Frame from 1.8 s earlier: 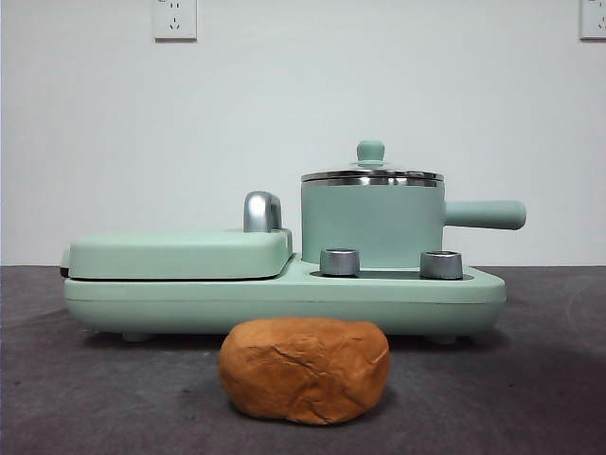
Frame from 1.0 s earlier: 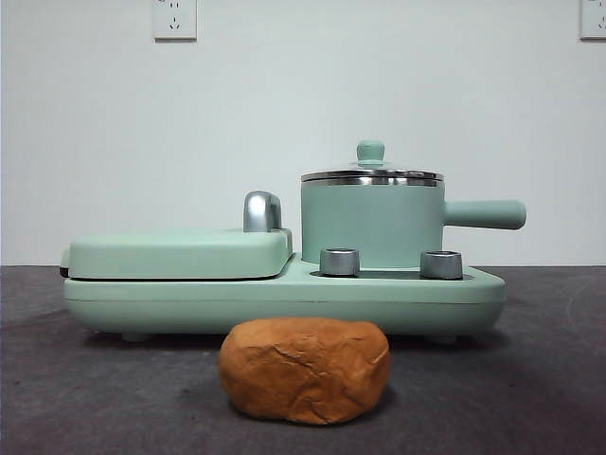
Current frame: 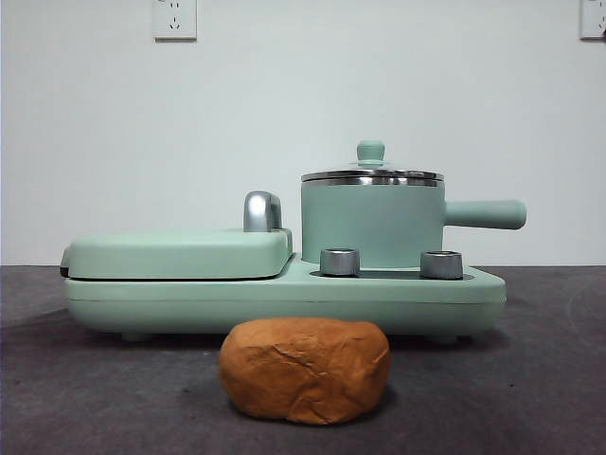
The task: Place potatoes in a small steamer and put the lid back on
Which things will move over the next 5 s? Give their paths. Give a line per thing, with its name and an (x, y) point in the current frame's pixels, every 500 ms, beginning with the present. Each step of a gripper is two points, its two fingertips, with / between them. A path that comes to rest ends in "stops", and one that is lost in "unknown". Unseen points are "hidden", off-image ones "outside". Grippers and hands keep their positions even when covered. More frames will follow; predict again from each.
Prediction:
glass lid with green knob: (372, 169) (372, 169) (372, 169) (372, 169) (372, 169) (372, 169) (372, 169) (373, 169) (373, 169) (372, 168) (365, 156)
left gripper: outside outside (115, 64)/(136, 37) (173, 68)/(201, 48) (255, 88)/(287, 73) (323, 117)/(355, 106) (356, 140)/(388, 132) (366, 148)/(392, 142) (368, 149)/(387, 144) (368, 148)/(386, 143) (359, 132)/(378, 128)

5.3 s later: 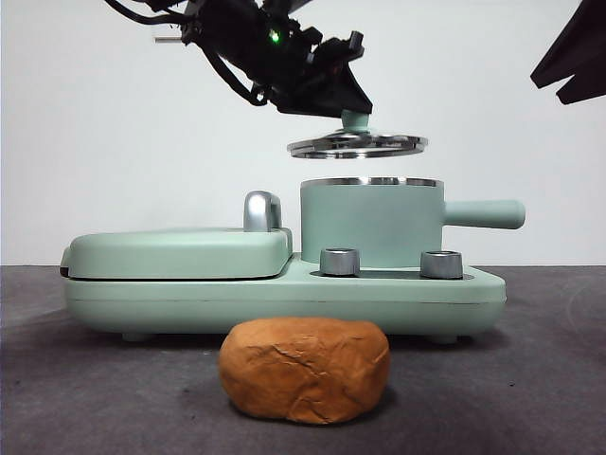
brown potato: (304, 370) (304, 370) (304, 370) (304, 370) (304, 370) (304, 370) (303, 354) (368, 168) (391, 140) (373, 186) hidden
glass lid with green knob: (357, 141) (336, 130) (311, 102) (246, 118) (185, 96) (155, 79) (150, 78) (150, 78) (152, 75) stops
left gripper: (350, 117)/(370, 111) (329, 105)/(351, 97) (305, 74)/(328, 67) (242, 87)/(269, 81) (181, 61)/(212, 57) (152, 42)/(184, 38) (147, 41)/(179, 37) (147, 41)/(179, 37) (148, 38)/(180, 35) (151, 34)/(183, 30) (151, 34)/(183, 30)
right gripper: (534, 82)/(560, 99) (534, 83)/(560, 99) (535, 88)/(560, 105) (499, 127)/(520, 140) (410, 197)/(429, 199) (332, 330)/(371, 314) (315, 373)/(363, 348) (365, 167)/(426, 167) (385, 139)/(428, 142) (370, 192)/(405, 191) (368, 178)/(404, 179)

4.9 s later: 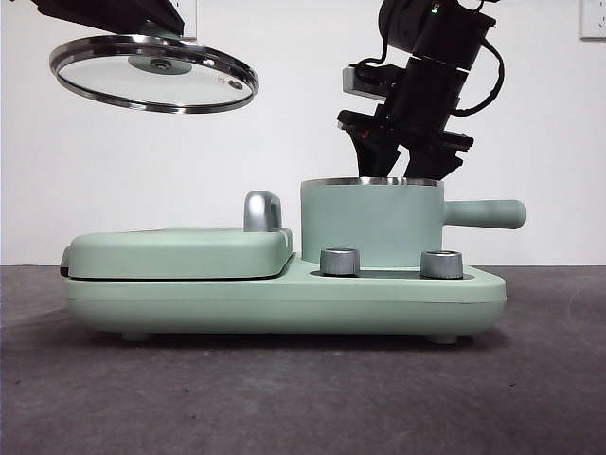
glass lid with green knob: (154, 72) (155, 72) (163, 60) (197, 67) (247, 94) (314, 117) (351, 131) (362, 159) (370, 163) (373, 165) (376, 166)
left gripper: (151, 34)/(183, 30) (151, 34)/(183, 30) (158, 23)/(189, 18) (190, 31)/(218, 25) (241, 63)/(266, 55) (308, 88)/(330, 82) (344, 104)/(365, 98) (357, 132)/(376, 127) (365, 138)/(385, 133) (368, 141)/(388, 136) (370, 143)/(390, 138)
right gripper: (369, 209)/(400, 206) (367, 103)/(417, 114) (451, 37)/(509, 59) (501, 30)/(559, 64) (547, 89)/(569, 106) (561, 120)/(565, 126) (563, 122)/(568, 129) (565, 124)/(571, 131) stops

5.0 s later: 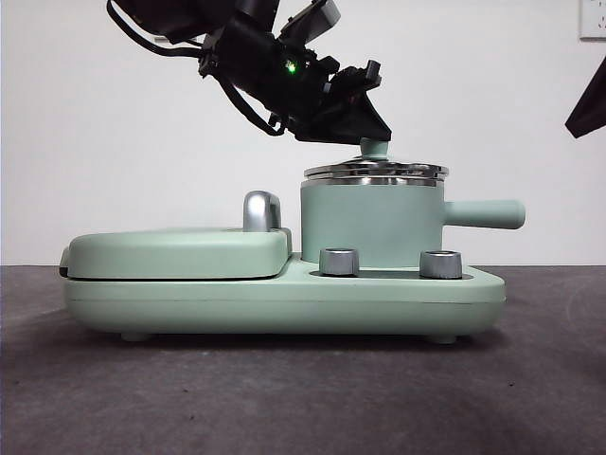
left gripper: (370, 143)/(390, 138) (369, 144)/(388, 140) (366, 146)/(385, 142) (364, 142)/(383, 138) (365, 138)/(383, 135) (365, 140)/(383, 137) (365, 141)/(383, 138) (360, 143)/(386, 138) (350, 125)/(386, 113) (308, 100)/(351, 76) (209, 81)/(253, 48)

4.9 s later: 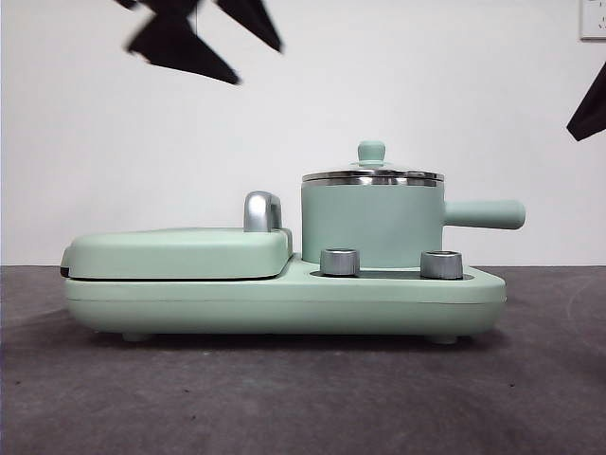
left gripper: (239, 82)/(281, 50) (92, 81)/(142, 39) (0, 81)/(54, 31) outside outside outside outside outside outside outside outside
right gripper: (569, 130)/(575, 137) (564, 125)/(570, 132) (560, 121)/(566, 129) (569, 125)/(575, 133) (582, 132)/(589, 140) (583, 132)/(590, 140) (583, 132)/(590, 140) (584, 131)/(590, 140) outside outside outside

